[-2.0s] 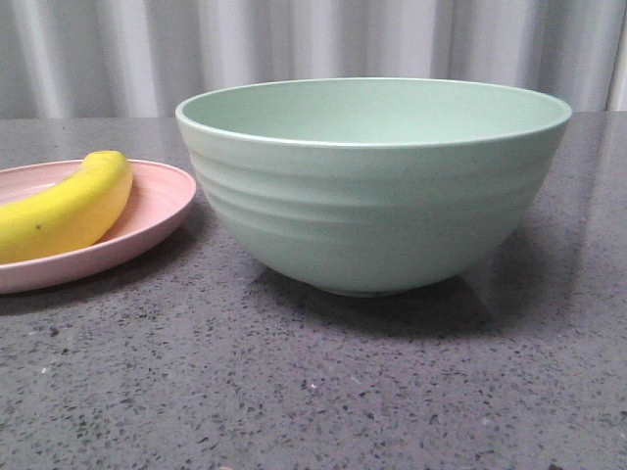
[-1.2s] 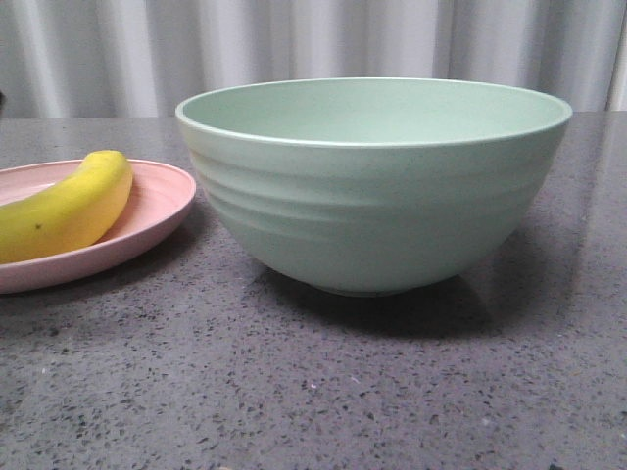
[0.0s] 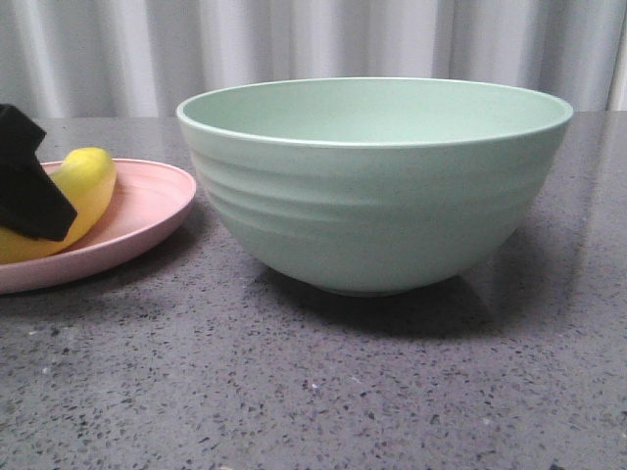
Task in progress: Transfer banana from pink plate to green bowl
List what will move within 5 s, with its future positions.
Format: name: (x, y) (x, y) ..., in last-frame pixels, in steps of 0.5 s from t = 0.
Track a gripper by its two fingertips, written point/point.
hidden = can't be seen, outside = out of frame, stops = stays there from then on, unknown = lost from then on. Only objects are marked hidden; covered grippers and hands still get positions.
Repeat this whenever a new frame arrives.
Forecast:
yellow banana: (51, 211) (93, 49) (165, 44) (177, 46) (219, 56) (307, 77) (394, 99) (421, 119) (400, 140) stops
left black gripper: (68, 230)/(34, 204) (151, 57)/(113, 39) (255, 37)/(216, 22) (276, 37)/(235, 22) (288, 36)/(247, 22) outside outside outside outside outside outside
right black gripper: outside outside (594, 8)/(615, 2) (428, 8)/(449, 27) (337, 10)/(368, 40) (360, 16)/(413, 36) (382, 21)/(457, 32) (386, 50)/(471, 57) (388, 62)/(446, 81) outside outside

